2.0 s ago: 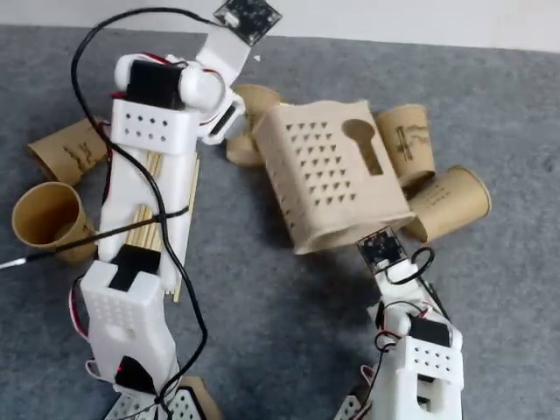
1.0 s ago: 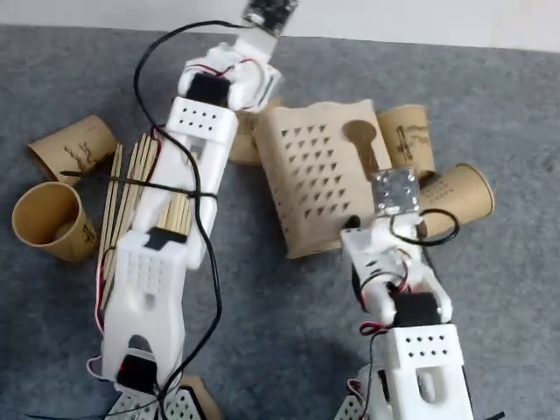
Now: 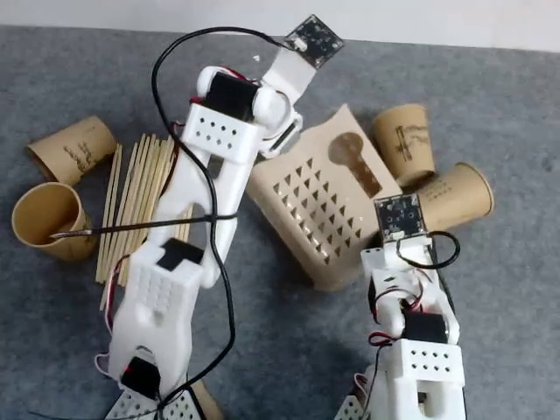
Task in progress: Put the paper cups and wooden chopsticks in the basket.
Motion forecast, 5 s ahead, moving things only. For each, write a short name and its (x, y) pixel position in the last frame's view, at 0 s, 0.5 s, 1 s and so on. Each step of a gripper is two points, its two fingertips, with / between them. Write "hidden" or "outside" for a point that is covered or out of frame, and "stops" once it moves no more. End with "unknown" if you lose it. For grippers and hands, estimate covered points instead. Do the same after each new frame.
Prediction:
beige plastic basket: (328, 198) (359, 215) (358, 215) (349, 209) (349, 209) (354, 211) (346, 207) (319, 193) (291, 179) (275, 172) (275, 177)
brown paper cup: hidden (238, 120) hidden hidden hidden hidden (236, 120) (232, 119) (228, 118) (225, 117) (223, 117)
left gripper: (282, 161)/(266, 147) (328, 202)/(316, 189) (326, 200)/(316, 189) (313, 186)/(303, 177) (310, 186)/(301, 177) (316, 194)/(306, 184) (310, 197)/(300, 187) (286, 189)/(276, 182) (262, 182)/(253, 176) (221, 175)/(209, 172) (153, 170)/(135, 168)
right gripper: (372, 242)/(392, 239) (380, 277)/(399, 277) (426, 279)/(444, 283) (482, 272)/(499, 282) (505, 275)/(521, 288) (505, 285)/(521, 298) (500, 292)/(516, 304) (488, 292)/(504, 302) (475, 293)/(493, 301) (476, 282)/(493, 289) (494, 254)/(512, 262)

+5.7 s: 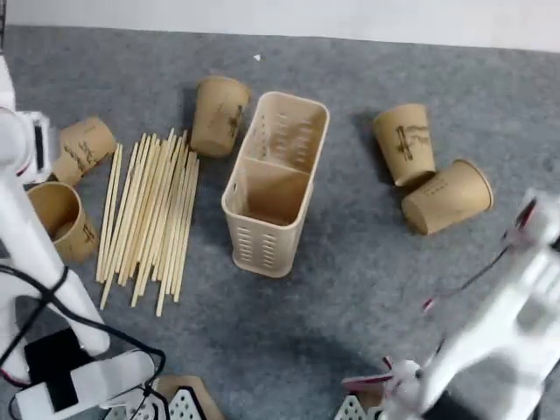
brown paper cup: (449, 197) (444, 195) (421, 207) (396, 214) (377, 220) (375, 220) (377, 220) (376, 220) (373, 221) (370, 217) (377, 213)
left gripper: (58, 162)/(31, 162) (46, 175)/(22, 179) (44, 176)/(21, 180) (44, 176)/(21, 180) (44, 176)/(21, 180) (43, 177)/(20, 182) (41, 179)/(16, 185) (40, 179)/(16, 186) (34, 193)/(10, 200) (29, 211)/(6, 220) (32, 209)/(17, 215)
right gripper: (521, 214)/(538, 224) (484, 171)/(502, 179) (457, 181)/(477, 188) (415, 187)/(435, 190) (377, 194)/(396, 194) (380, 202)/(399, 202) (388, 203)/(411, 204) (389, 212)/(412, 213) (388, 220)/(406, 220) (390, 218)/(401, 219) (400, 215)/(411, 217)

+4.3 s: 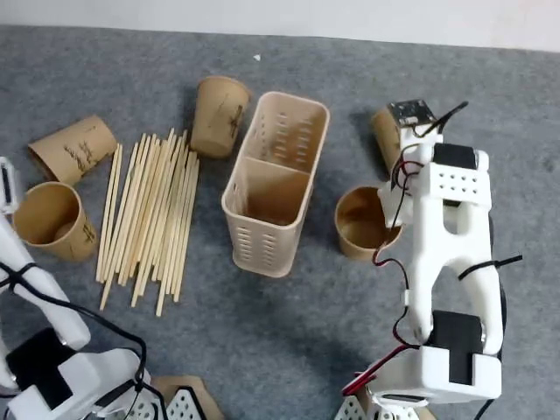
brown paper cup: (55, 221) (55, 218) (80, 200) (181, 162) (276, 126) (283, 132) stops
brown paper cup: (368, 222) (374, 212) (382, 213) (386, 212) (390, 211) (393, 202) (372, 136) (317, 110) (296, 121) (283, 134) (277, 137)
left gripper: (26, 208)/(3, 217) (32, 213)/(13, 220) (58, 196)/(47, 197) (156, 158)/(146, 155) (248, 122)/(237, 116) (239, 111)/(216, 104) (159, 91)/(129, 92) (85, 110)/(58, 117) (74, 125)/(48, 133) (74, 128)/(48, 135) (74, 131)/(47, 139)
right gripper: (388, 220)/(400, 221) (396, 215)/(407, 216) (406, 215)/(418, 216) (412, 212)/(425, 212) (418, 209)/(432, 208) (421, 199)/(434, 198) (405, 142)/(422, 141) (348, 112)/(363, 110) (323, 125)/(336, 122) (309, 137)/(322, 134) (304, 140)/(318, 137)

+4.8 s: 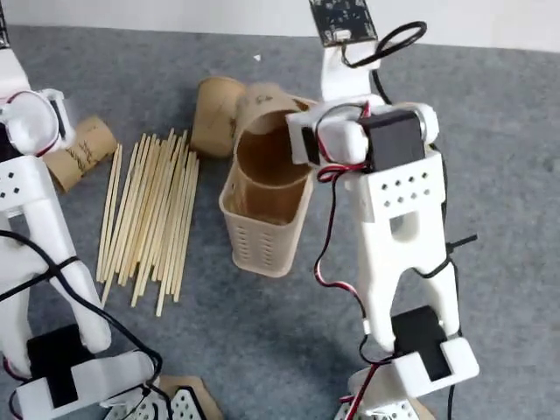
brown paper cup: (276, 136) (280, 139) (283, 143) (285, 136) (286, 130) stops
brown paper cup: (403, 142) (403, 142) (403, 142) hidden hidden (403, 142) (404, 142) (404, 143) (404, 144) (409, 151) (424, 177)
left gripper: (74, 130)/(47, 138) (74, 131)/(47, 139) (74, 132)/(47, 140) (74, 132)/(47, 140) (74, 132)/(47, 140) (61, 136)/(36, 145) (53, 138)/(29, 148) (53, 138)/(29, 148) (55, 143)/(31, 152) (58, 149)/(34, 158) (58, 149)/(34, 158)
right gripper: (303, 139)/(316, 136) (306, 141)/(319, 138) (310, 144)/(323, 140) (313, 131)/(332, 128) (316, 119)/(340, 116) (381, 119)/(404, 121) (419, 141)/(438, 145) (429, 158)/(447, 162) (409, 142)/(431, 144) (385, 118)/(411, 118) (454, 133)/(475, 139)

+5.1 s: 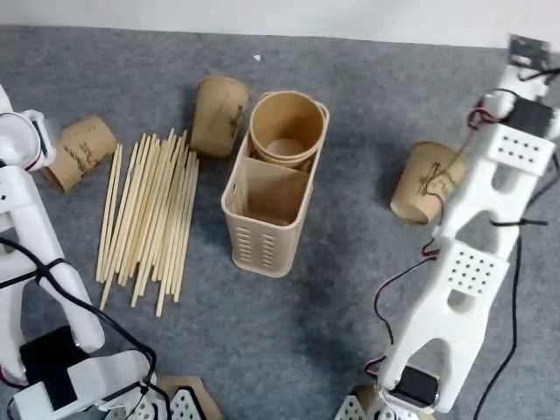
brown paper cup: (73, 152) (73, 152) (73, 152) (73, 152) (73, 152) (73, 152) (73, 152) (73, 152) (73, 148) (74, 128) (70, 90)
brown paper cup: (427, 182) (425, 181) (415, 213) (414, 242) (414, 271) (415, 282) (415, 282) (401, 262) (385, 233) stops
left gripper: (58, 149)/(34, 158) (61, 147)/(37, 157) (62, 147)/(38, 157) (62, 147)/(38, 156) (62, 146)/(38, 156) (62, 146)/(38, 156) (36, 153)/(15, 164) (29, 166)/(9, 179) (53, 161)/(37, 173) (73, 137)/(61, 144) (89, 100)/(79, 102)
right gripper: (468, 136)/(487, 144) (455, 152)/(474, 160) (411, 171)/(430, 175) (410, 221)/(429, 226) (409, 272)/(429, 278) (422, 290)/(444, 297) (430, 286)/(448, 292) (419, 264)/(432, 268) (406, 235)/(419, 237) stops

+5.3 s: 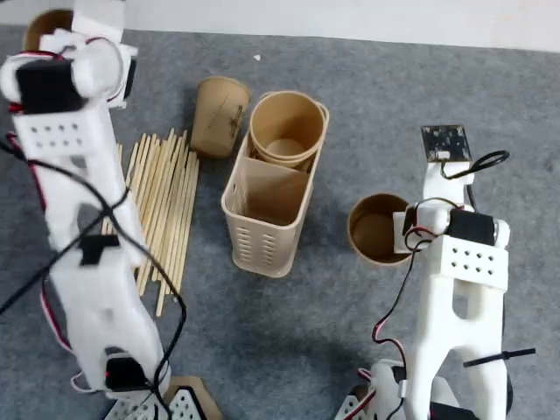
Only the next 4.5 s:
brown paper cup: (61, 51) (210, 39) (237, 67) (263, 94) (282, 119) (285, 123) stops
brown paper cup: (382, 229) (382, 228) (383, 226) (384, 222) (388, 209) (382, 123) (304, 121) (285, 128) (291, 110) (283, 119)
left gripper: (95, 66)/(84, 66) (242, 63)/(232, 56) (266, 89)/(256, 81) (284, 111)/(271, 101) (282, 117)/(254, 96) (149, 127)/(116, 127) (129, 177)/(101, 181) (132, 186)/(108, 189) stops
right gripper: (403, 232)/(416, 234) (403, 230)/(416, 232) (404, 229)/(416, 231) (405, 226)/(417, 227) (409, 213)/(422, 214) (409, 128)/(424, 128) (333, 125)/(347, 122) (310, 130)/(325, 126) (306, 102)/(326, 96) (287, 128)/(308, 123)

